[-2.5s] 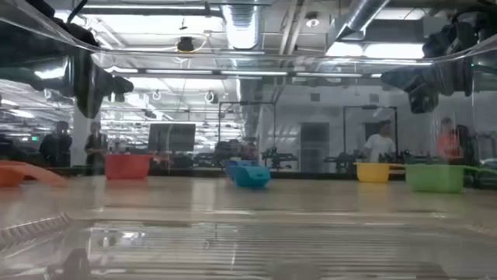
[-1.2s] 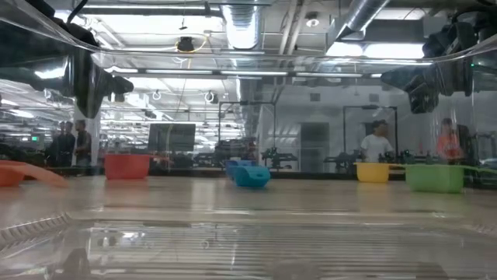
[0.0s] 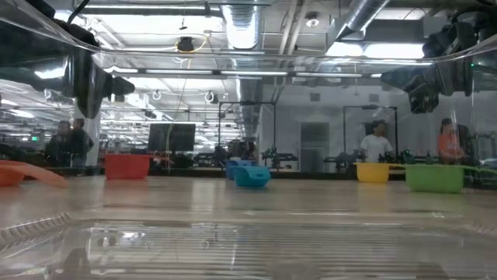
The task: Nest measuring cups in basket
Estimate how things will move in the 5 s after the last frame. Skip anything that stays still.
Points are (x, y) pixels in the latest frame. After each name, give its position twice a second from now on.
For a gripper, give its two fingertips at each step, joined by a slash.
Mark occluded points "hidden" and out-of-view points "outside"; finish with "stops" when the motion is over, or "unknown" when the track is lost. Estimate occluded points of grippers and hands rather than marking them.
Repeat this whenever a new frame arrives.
red measuring cup: (129, 166) (129, 166) (129, 166) (129, 166) (129, 166) (129, 166) (129, 166) (129, 166) (129, 166) (128, 166) (168, 140)
robot's left gripper: (135, 88)/(135, 88) (141, 78)/(141, 78) (140, 79)/(140, 79) (138, 30)/(138, 30) (166, 11)/(166, 11) (174, 69)/(174, 69) (156, 128)/(156, 128) (139, 150)/(140, 151) (137, 149)/(143, 153) (133, 169)/(138, 172) (157, 163)/(157, 163)
robot's right gripper: (381, 77)/(380, 79) (381, 73)/(380, 75) (381, 67)/(380, 70) (388, 28)/(387, 31) (399, 4)/(398, 7) (396, 10)/(394, 13) (387, 28)/(386, 31) (382, 43)/(381, 46) (380, 48)/(379, 51) stops

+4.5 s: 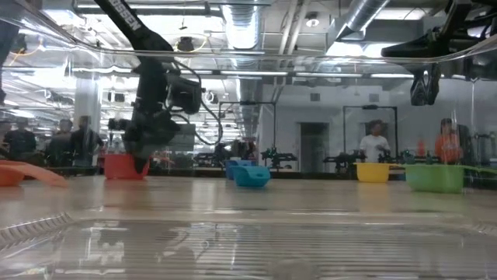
red measuring cup: (128, 166) (168, 140) (229, 73) (269, 16) hidden hidden (295, 35) (330, 128) (256, 148) stops
robot's left gripper: (133, 169)/(138, 172) (157, 163)/(157, 163) (241, 65)/(241, 64) outside outside outside outside outside outside outside (242, 56)/(242, 57)
robot's right gripper: (380, 48)/(380, 51) (380, 47)/(380, 50) (380, 48)/(380, 50) (382, 49)/(381, 52) (382, 51)/(381, 54) (385, 48)/(384, 52) (387, 48)/(386, 52) (387, 48)/(386, 51) (387, 53)/(386, 56) outside outside

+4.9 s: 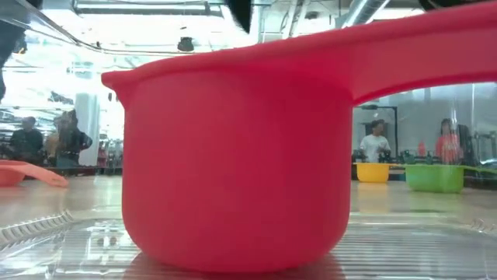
robot's left gripper: (244, 38)/(246, 39) (228, 89)/(226, 87) (203, 105)/(205, 102) (205, 109)/(206, 106) (198, 73)/(198, 69) (167, 78)/(169, 74) (157, 66)/(160, 62) (161, 69)/(163, 66) (206, 96)/(208, 96) (227, 113)/(228, 112) (215, 127)/(215, 127)
robot's right gripper: outside (401, 2)/(399, 5) (387, 7)/(386, 10) (306, 23)/(307, 24) (255, 75)/(255, 76) (249, 110)/(250, 111) (236, 114)/(237, 115) (242, 117)/(242, 118) (261, 26)/(261, 27) outside outside

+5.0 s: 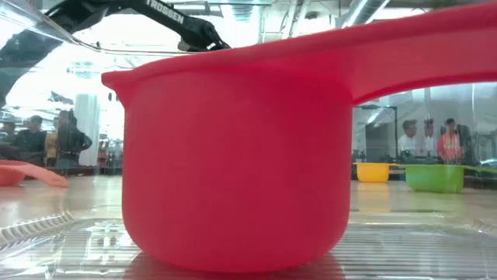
robot's left gripper: (215, 127)/(215, 127) (223, 134)/(223, 134) (234, 128)/(234, 128) (237, 142)/(237, 142) (230, 144)/(230, 144) (211, 142)/(211, 142) (233, 138)/(233, 138) (244, 123)/(244, 123) (266, 122)/(266, 122) (252, 136)/(252, 136) (243, 152)/(243, 152)

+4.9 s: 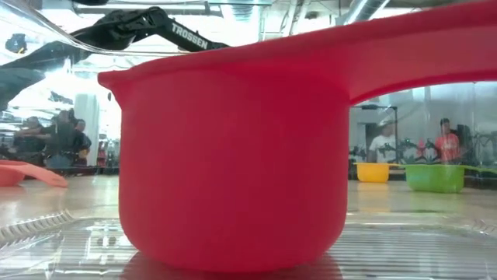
red measuring cup: (252, 148) (230, 147) (230, 147) (230, 147) (230, 147) (230, 147) (230, 147) (235, 160) (255, 164) (260, 164) (260, 164)
clear plastic bin: (246, 159) (231, 158) (231, 158) (231, 158) (231, 158) (231, 158) (231, 158) (248, 140) (273, 132) (278, 136) (278, 136)
robot's left gripper: (243, 152)/(243, 152) (243, 152)/(243, 152) (226, 102)/(226, 102) outside outside outside (274, 68)/(274, 68) (279, 120)/(279, 120) (289, 129)/(289, 129) (301, 8)/(301, 8) (229, 79)/(229, 79)

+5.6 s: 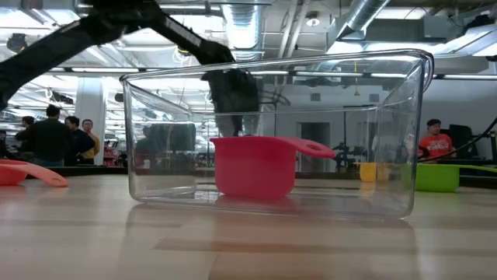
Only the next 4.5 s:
dark blue measuring cup: hidden hidden hidden (213, 168) (202, 169) (165, 169) (134, 169) (131, 168) (128, 168) (127, 168)
robot's left gripper: (237, 150)/(237, 150) (215, 162)/(215, 162) (202, 143)/(202, 143) (221, 141)/(221, 141) (206, 166)/(206, 166) (171, 169)/(171, 169) (141, 108)/(141, 108) (127, 110)/(127, 110) (122, 138)/(125, 136) (120, 167)/(123, 167)

